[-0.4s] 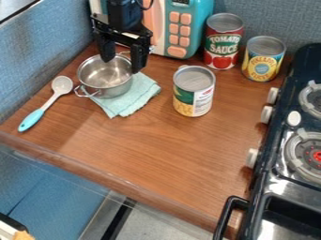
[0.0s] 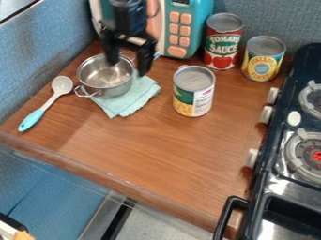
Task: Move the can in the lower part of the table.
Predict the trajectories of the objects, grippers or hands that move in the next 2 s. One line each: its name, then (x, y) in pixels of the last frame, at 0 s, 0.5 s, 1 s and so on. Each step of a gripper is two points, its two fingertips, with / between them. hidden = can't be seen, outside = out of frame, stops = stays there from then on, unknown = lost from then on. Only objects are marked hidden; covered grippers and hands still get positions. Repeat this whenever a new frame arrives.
green and yellow can: (194, 91) (193, 93) (191, 101) (189, 110) (188, 115)
black robot gripper: (113, 65)/(142, 76) (170, 47)/(199, 61) (175, 67)/(204, 81) (180, 86)/(210, 101) (183, 98)/(213, 113)

